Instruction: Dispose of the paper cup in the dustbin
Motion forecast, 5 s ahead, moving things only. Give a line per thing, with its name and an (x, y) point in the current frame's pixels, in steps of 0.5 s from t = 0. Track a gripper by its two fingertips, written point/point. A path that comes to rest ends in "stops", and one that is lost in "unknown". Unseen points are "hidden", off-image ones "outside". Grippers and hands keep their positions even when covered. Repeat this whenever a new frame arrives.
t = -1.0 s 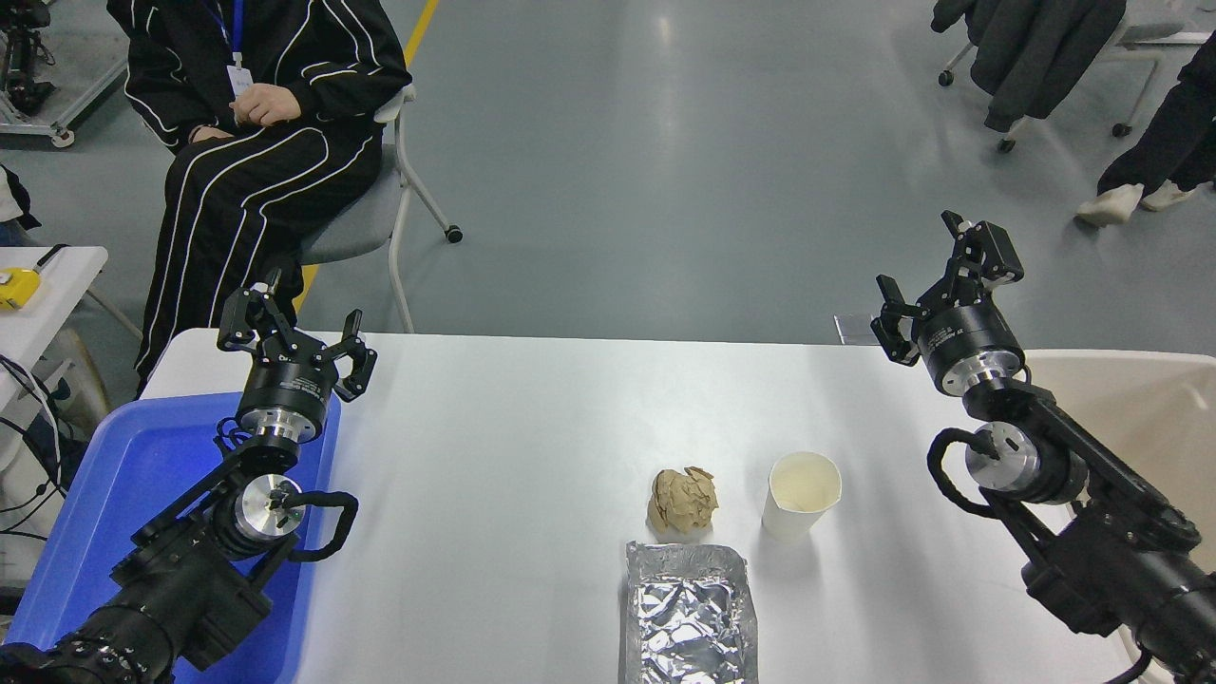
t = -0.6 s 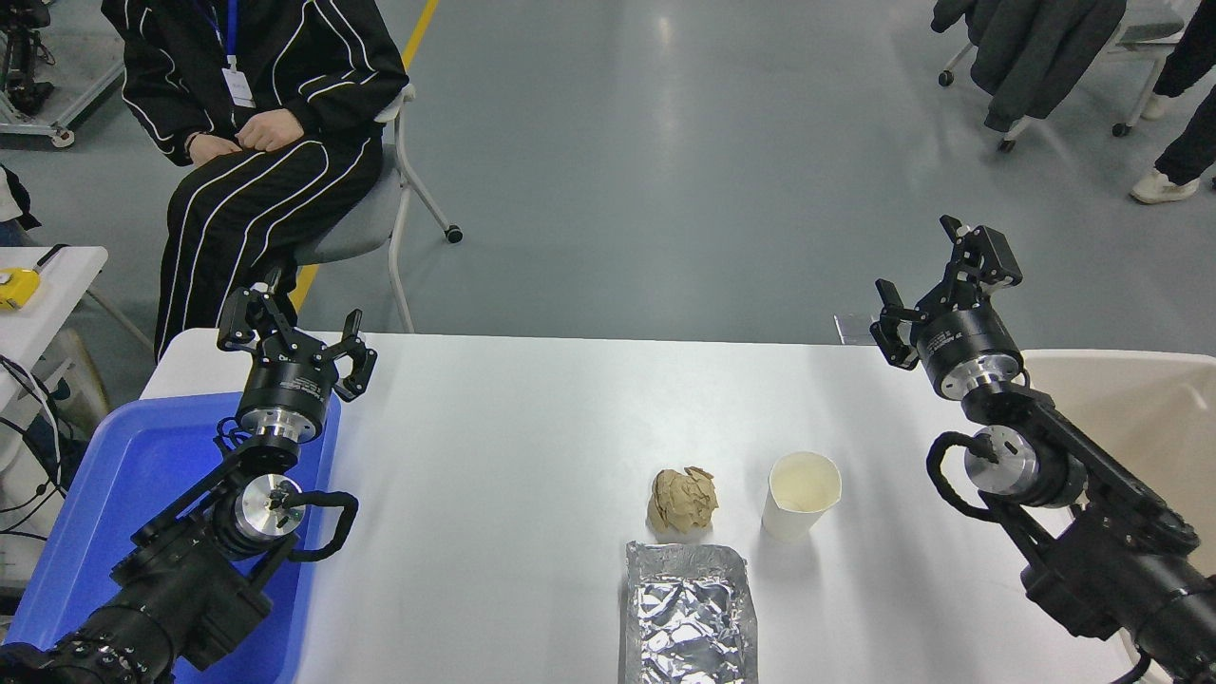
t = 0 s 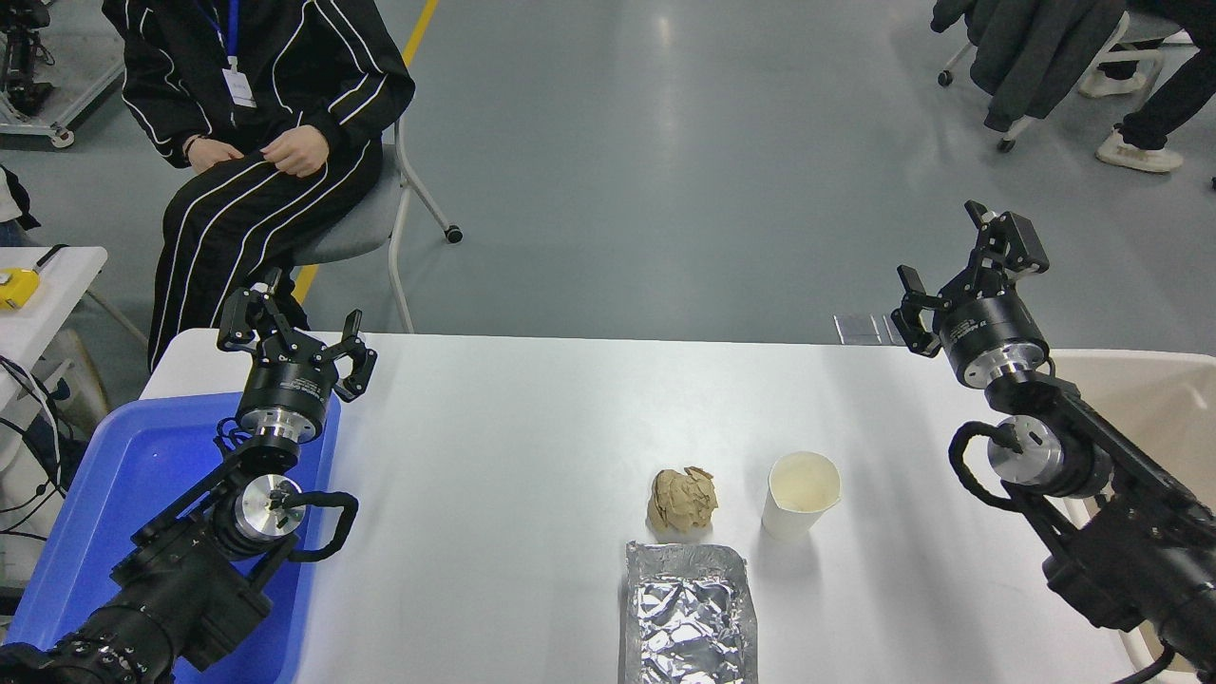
right gripper: (903, 270)/(971, 205) (906, 264)/(975, 198) (923, 272)/(990, 207) (930, 258)/(944, 188) (886, 300)/(862, 262) (810, 370)/(803, 363) (784, 432)/(778, 422) (796, 451)/(790, 442) (821, 482)/(813, 472) (832, 485)/(823, 473) (831, 475)/(821, 464)

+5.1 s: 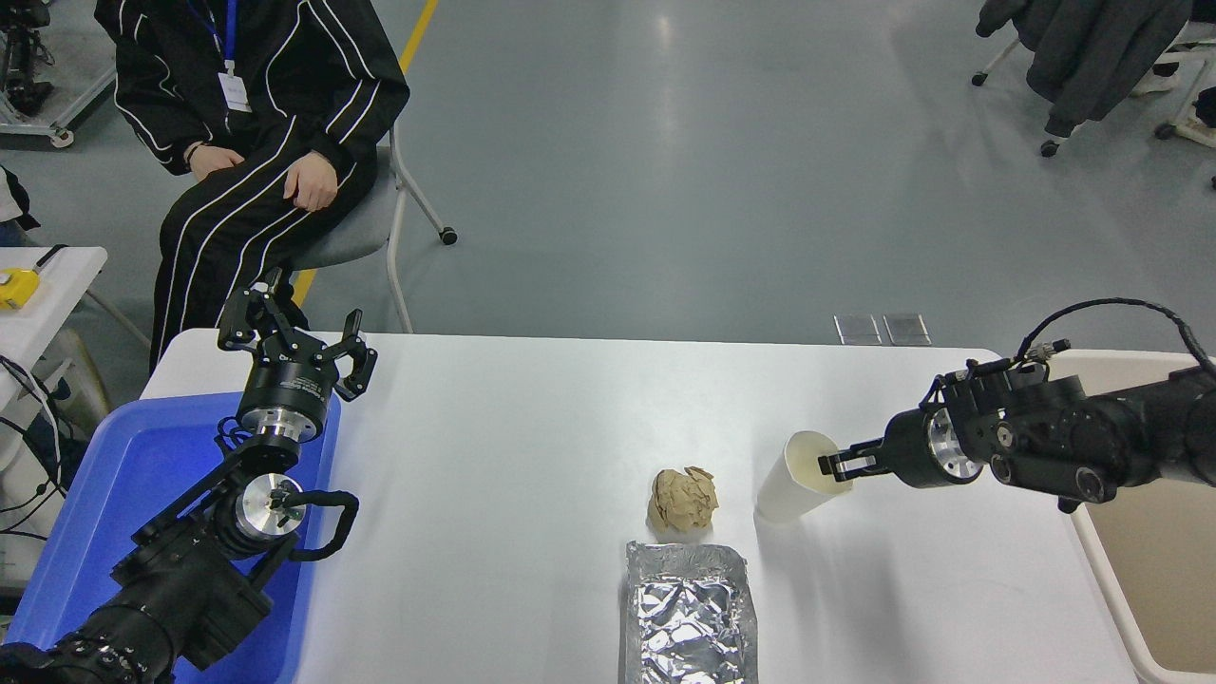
white paper cup: (802, 475) (797, 364) (836, 274) (1021, 221) (1193, 262) hidden hidden (1184, 507) hidden hidden hidden
right gripper: (830, 473)/(821, 462) (827, 367)/(819, 359) (868, 284)/(863, 276) (1049, 239)/(1045, 230) outside outside outside (1204, 506)/(1194, 489) (1214, 494)/(1189, 454) outside (1113, 218)/(1134, 154)

